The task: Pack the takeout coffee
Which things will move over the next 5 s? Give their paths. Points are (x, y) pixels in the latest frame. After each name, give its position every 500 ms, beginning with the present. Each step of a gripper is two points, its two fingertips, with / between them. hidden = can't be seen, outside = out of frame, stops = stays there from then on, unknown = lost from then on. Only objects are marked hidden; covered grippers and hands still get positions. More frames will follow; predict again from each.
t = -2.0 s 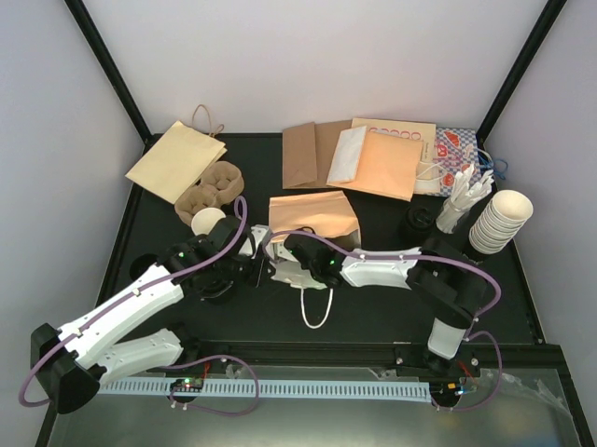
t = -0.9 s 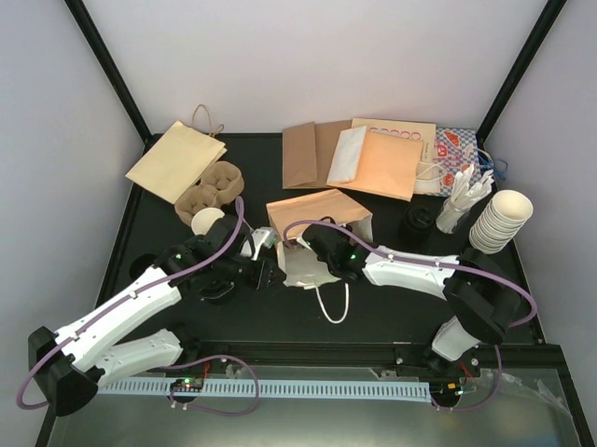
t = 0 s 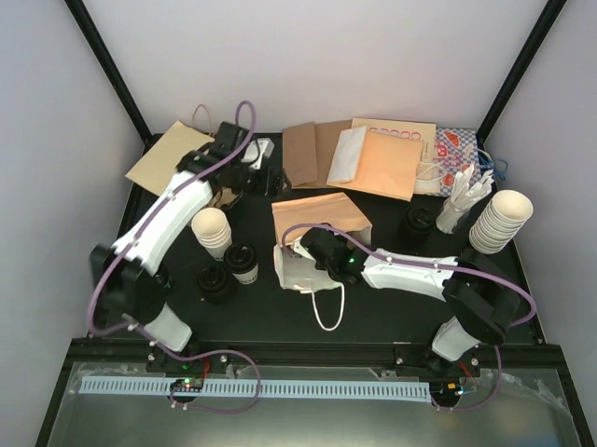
orange paper bag with white handles: (320, 242) (318, 244) (315, 247) (311, 251) (308, 259) (306, 267) (306, 268) (306, 268) (307, 269) (307, 268) (303, 264)
robot's left gripper: (261, 186)/(290, 187) (280, 193)/(300, 193) (284, 205)/(301, 204) (289, 210)/(303, 209) (290, 215)/(302, 215) (291, 216)/(307, 217) (289, 217)/(306, 218) (278, 211)/(304, 213) (289, 220)/(305, 220) (291, 223)/(305, 223) (291, 225)/(304, 225)
robot's right gripper: (324, 238)/(324, 238) (319, 243)/(319, 243) (314, 249)/(314, 249) (305, 250)/(305, 250) (304, 255)/(304, 255) (303, 269)/(303, 269) (304, 270)/(304, 270) (304, 270)/(304, 270) (304, 271)/(304, 271) (304, 269)/(304, 269) (302, 265)/(302, 265)

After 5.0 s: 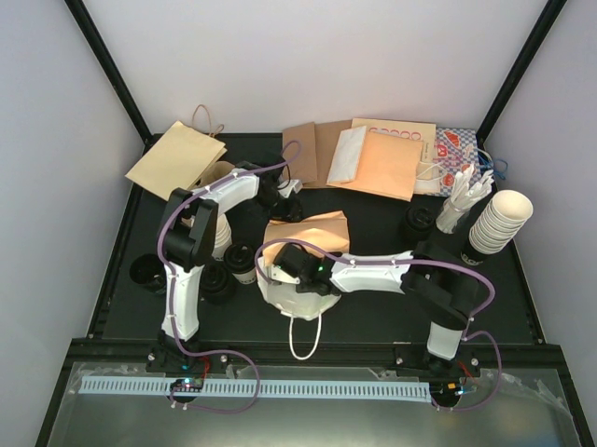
orange paper bag with white handles: (303, 264) (307, 258) (311, 248) (322, 255) (325, 261) stops
robot's left gripper: (291, 225)/(304, 225) (291, 221)/(305, 222) (292, 227)/(307, 228) (292, 232)/(313, 233) (258, 173)/(288, 177) (220, 176)/(257, 182) (211, 200)/(246, 208) (219, 223)/(250, 234) (209, 249)/(241, 254) (196, 253)/(230, 254) (213, 253)/(247, 257)
robot's right gripper: (302, 265)/(302, 265) (302, 259)/(302, 259) (309, 247)/(309, 247) (324, 269)/(324, 269) (318, 258)/(318, 257) (317, 247)/(318, 244) (321, 233)/(324, 227) (325, 228)/(352, 196) (348, 221)/(387, 196) (343, 227)/(381, 201) (347, 225)/(385, 199)

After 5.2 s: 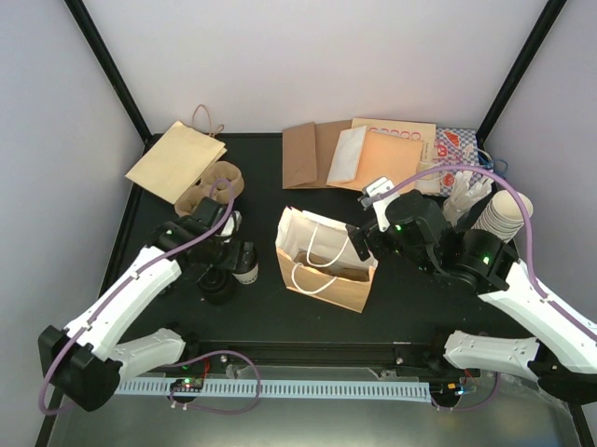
white coffee cup with black lid: (243, 264) (243, 264) (243, 262) (243, 257) (240, 246) (229, 221) (227, 215) (238, 217) (249, 218) (257, 219) (265, 222)
robot's left gripper: (217, 253)/(252, 259) (224, 253)/(258, 259) (227, 252)/(255, 257) (226, 246)/(254, 251) (223, 235)/(251, 240) (200, 213)/(231, 219) (194, 211)/(222, 222) (214, 212)/(238, 228) (221, 208)/(242, 226) stops
robot's right gripper: (348, 227)/(386, 201) (349, 229)/(387, 203) (350, 230)/(388, 204) (350, 231)/(387, 206) (348, 232)/(386, 207) (345, 235)/(380, 208) (342, 243)/(373, 213) (347, 241)/(378, 210) (355, 250)/(386, 220) (337, 236)/(367, 207) (337, 225)/(356, 207)

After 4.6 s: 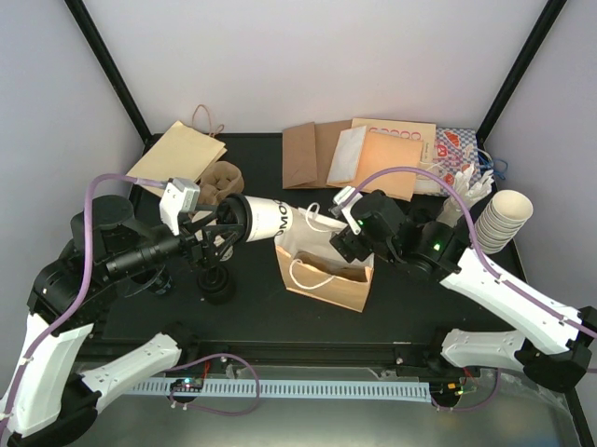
orange paper bag with white handles: (325, 260) (326, 259) (328, 258) (329, 258) (329, 258) (329, 258) (329, 258) (329, 258) (330, 255) (332, 245) (325, 258)
white coffee cup with black lid: (257, 219) (267, 223) (277, 227) (288, 231) (301, 237) (313, 242) (322, 238) (328, 241) (328, 243) (310, 239) (309, 257)
brown pulp cup carrier: (329, 272) (329, 272) (329, 272) (329, 272) (329, 272) (329, 272) (329, 272) (330, 270) (332, 264) (335, 247) (329, 261)
robot's left gripper: (222, 209)/(243, 227) (225, 211)/(246, 229) (240, 216)/(258, 235) (260, 218)/(275, 237) (276, 221)/(290, 242) (284, 225)/(298, 247) (299, 221)/(314, 244) (316, 221)/(330, 246) (315, 223)/(329, 249) (286, 219)/(303, 246) (289, 239)/(303, 268)
robot's right gripper: (335, 234)/(364, 206) (337, 224)/(356, 207) (342, 217)/(354, 206) (342, 209)/(354, 199) (340, 209)/(353, 199) (340, 209)/(353, 199) (339, 210)/(352, 200) (346, 210)/(357, 202) (340, 210)/(340, 210) (325, 201)/(325, 201) (326, 228)/(326, 228)

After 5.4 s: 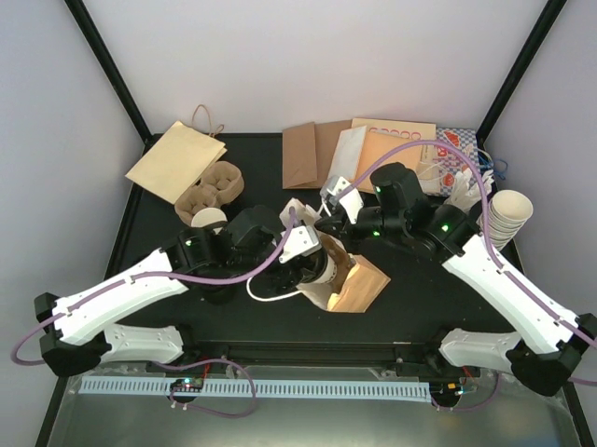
orange paper bag with white handles: (331, 260) (328, 262) (326, 264) (324, 264) (323, 264) (323, 264) (322, 264) (319, 263) (312, 263) (303, 269) (294, 278)
robot's left gripper: (300, 246)/(312, 275) (308, 251)/(319, 281) (310, 253)/(322, 281) (308, 253)/(320, 281) (304, 257)/(317, 284) (304, 257)/(317, 285) (304, 257)/(316, 284) (303, 257)/(316, 284) (300, 258)/(313, 286) (301, 265)/(313, 293) (304, 271)/(316, 299)
robot's right gripper: (317, 226)/(317, 225) (317, 222)/(322, 215) (341, 239)/(362, 219) (362, 234)/(387, 224) (378, 248)/(402, 256) (401, 281)/(401, 281) (384, 310)/(384, 310) (372, 324)/(372, 324) (360, 315)/(360, 315) (358, 290)/(358, 290) (348, 268)/(348, 268)

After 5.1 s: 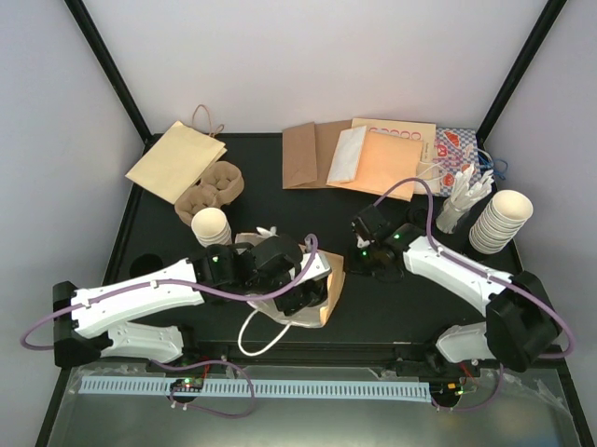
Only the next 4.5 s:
orange paper bag with white handles: (293, 279) (295, 286) (296, 292) (303, 301) (305, 305) (302, 308) (301, 310) (308, 312) (315, 313) (321, 315)
robot's left gripper: (305, 272)/(317, 300) (311, 273)/(325, 302) (309, 279)/(323, 307) (321, 292)/(336, 322) (305, 292)/(318, 321) (298, 288)/(307, 317) (304, 291)/(309, 320) (315, 297)/(319, 326) (328, 299)/(333, 329) (341, 296)/(347, 326)
robot's right gripper: (347, 267)/(347, 267) (344, 253)/(344, 253) (350, 244)/(353, 243) (346, 251)/(356, 247) (337, 258)/(348, 252) (337, 257)/(347, 251) (344, 244)/(357, 241) (333, 244)/(352, 245) (327, 260)/(344, 262) (329, 261)/(345, 263)

